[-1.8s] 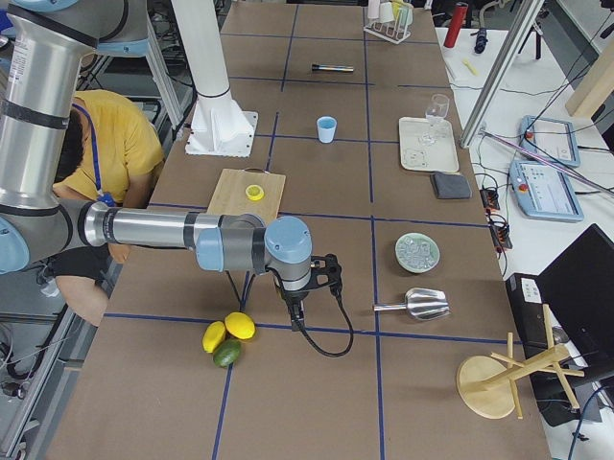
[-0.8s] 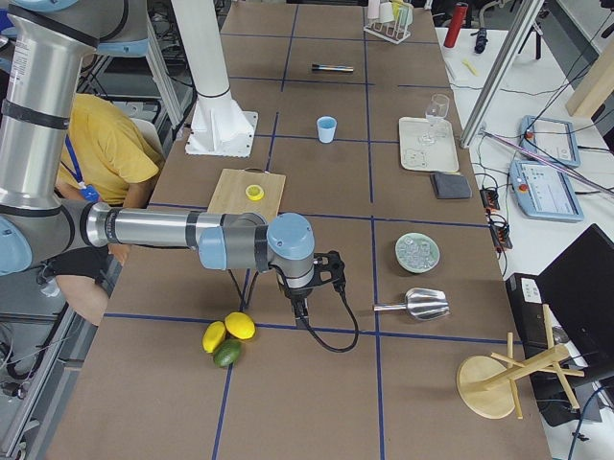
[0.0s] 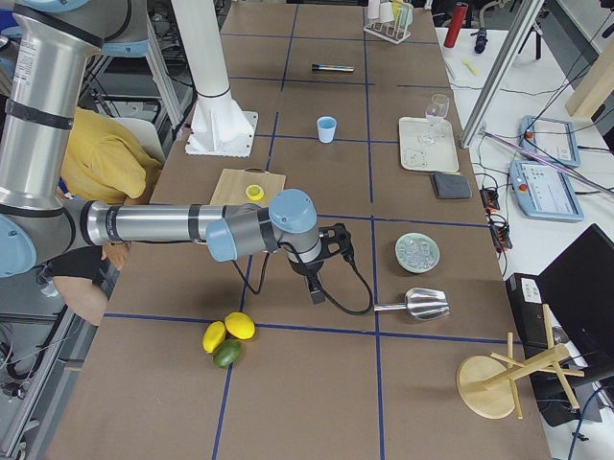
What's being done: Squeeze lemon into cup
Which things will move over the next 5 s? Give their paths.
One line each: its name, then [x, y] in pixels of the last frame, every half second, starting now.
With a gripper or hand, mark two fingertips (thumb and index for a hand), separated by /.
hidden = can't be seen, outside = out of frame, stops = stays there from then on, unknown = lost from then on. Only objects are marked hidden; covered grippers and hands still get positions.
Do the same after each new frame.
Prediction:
hand on the right: [106, 256]/[118, 268] [101, 244]/[121, 256] outside outside outside outside [94, 260]/[105, 274] [95, 261]/[105, 274] [96, 262]/[105, 275] [97, 263]/[106, 275] outside
robot's right gripper: [309, 267]/[318, 298] [303, 213]/[310, 240] [287, 175]/[288, 199] [272, 171]/[270, 191] [264, 171]/[262, 189] [261, 177]/[259, 195] [260, 182]/[258, 199] [258, 183]/[256, 200] [256, 184]/[255, 201] [256, 188]/[255, 201] [257, 184]/[256, 193]

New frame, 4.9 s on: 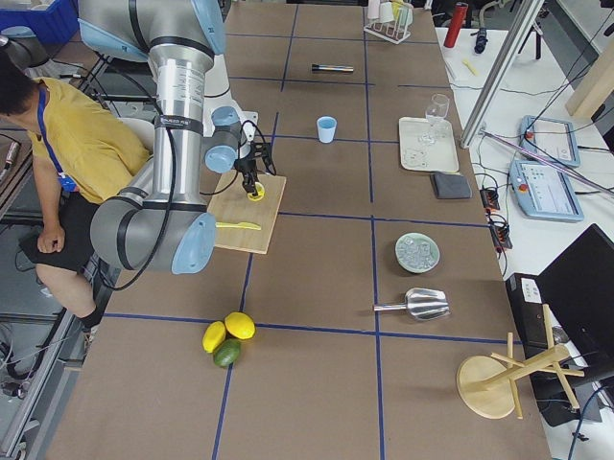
yellow lemon slice: [256, 190] [260, 171] [271, 152] [296, 131] [321, 110] [328, 109] [328, 112] hidden hidden hidden hidden
hand on the left: [60, 249]/[52, 252] [65, 253]/[56, 254] [74, 254]/[67, 256] [93, 252]/[90, 257] [113, 250]/[113, 258] outside outside outside outside outside outside
hand on the right: outside outside [107, 246]/[110, 254] [95, 234]/[97, 244] [83, 223]/[84, 234] [112, 228]/[111, 240] [128, 218]/[129, 230] [130, 207]/[131, 219] [131, 205]/[130, 217] [131, 204]/[130, 214] [131, 202]/[131, 212]
robot's right gripper: [257, 185]/[256, 195] [257, 168]/[256, 177] [268, 141]/[267, 148] [294, 109]/[293, 115] [324, 101]/[322, 106] [329, 106]/[327, 111] [329, 110]/[328, 114] [330, 108]/[327, 116] [330, 102]/[325, 115] [335, 103]/[332, 117] [346, 136]/[349, 153]

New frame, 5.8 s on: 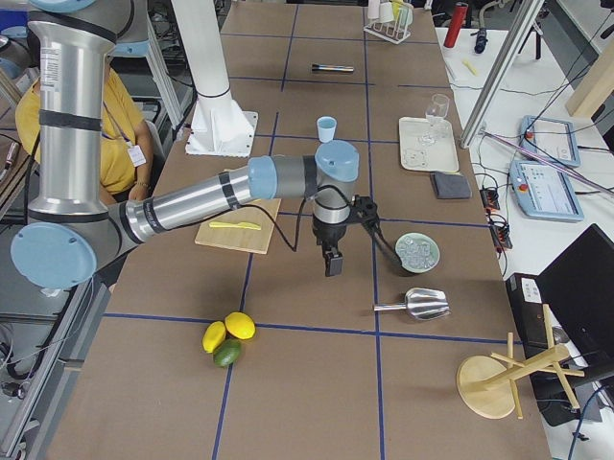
hand on the right: [129, 199]/[132, 208] [137, 184]/[141, 194] [145, 170]/[150, 181] [153, 155]/[159, 167] [157, 155]/[163, 164] outside outside outside [146, 144]/[153, 158] [143, 144]/[151, 158] [139, 144]/[147, 158]
robot's left gripper: outside outside [336, 6]/[334, 13] [339, 29]/[335, 37] [342, 44]/[338, 51] [346, 46]/[342, 53] [354, 49]/[351, 56] [362, 50]/[357, 56] [360, 51]/[356, 59] [350, 54]/[349, 64] [347, 58]/[347, 66]
robot's right gripper: [320, 246]/[329, 275] [285, 301]/[286, 337] [279, 308]/[278, 345] [277, 309]/[275, 347] [276, 311]/[274, 349] [276, 311]/[274, 349] [276, 311]/[274, 349] [274, 314]/[271, 352] stops

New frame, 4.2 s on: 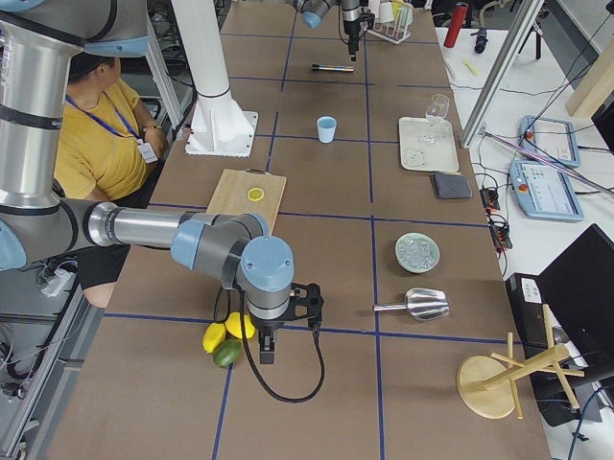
black-tipped metal muddler: [333, 68] [333, 68] [333, 68] [333, 68] [339, 67] [350, 66] [359, 65] [352, 66] [345, 67] [340, 74] [336, 87]
hand on the right: [146, 144]/[153, 158] [141, 144]/[150, 158] [134, 142]/[141, 156] [119, 135]/[121, 149] [111, 118]/[109, 130] [108, 95]/[101, 103] [106, 74]/[94, 78] [108, 73]/[97, 78] stops
robot's left gripper: [355, 53]/[352, 62] [348, 56]/[347, 65] [346, 60]/[346, 68] [345, 67]/[344, 75] [344, 70]/[344, 74] [350, 69]/[349, 72] [376, 63]/[374, 66] [381, 53]/[378, 55] [359, 54]/[353, 55] [347, 62]/[341, 63] [341, 78]/[335, 79]
robot's right gripper: [269, 316]/[268, 354] [270, 315]/[267, 353] [271, 317]/[268, 355] [269, 318]/[266, 356] [269, 319]/[265, 357] [270, 318]/[266, 356] [272, 316]/[268, 354] [281, 312]/[277, 350] [293, 289]/[288, 324] [297, 274]/[296, 306] [297, 272]/[296, 304]

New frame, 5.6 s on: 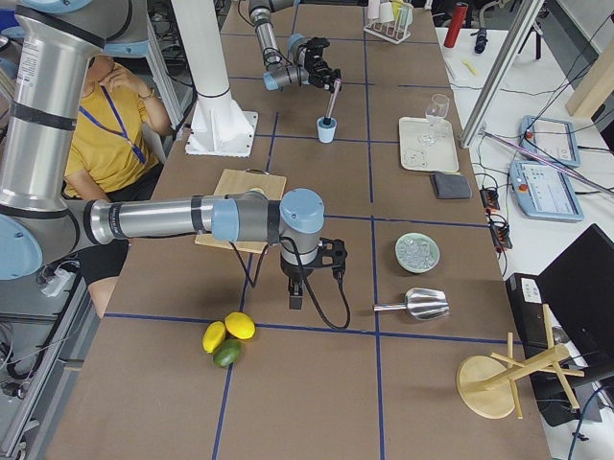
black-tipped metal muddler: [332, 103] [335, 99] [338, 95] [342, 92] [348, 95] [346, 78] [342, 67] [333, 65] stops
hand on the right: [108, 74]/[99, 82] [106, 81]/[93, 85] [104, 87]/[88, 89] stops
robot's left gripper: [339, 90]/[333, 92] [337, 100]/[332, 102] [338, 89]/[332, 91] [350, 82]/[344, 84] [361, 91]/[356, 94] [363, 79]/[360, 82] [355, 69]/[354, 73] [346, 64]/[345, 68] [344, 66]/[343, 71] [346, 61]/[344, 74] [368, 26]/[362, 40]

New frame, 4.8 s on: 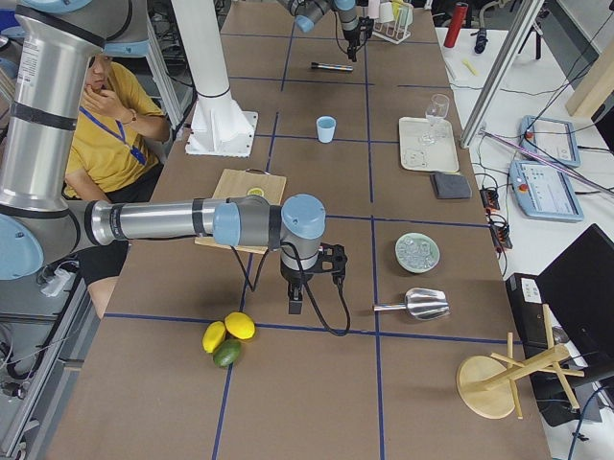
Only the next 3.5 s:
robot's left gripper: [357, 46]/[353, 61] outside/[367, 7] outside outside outside outside stops

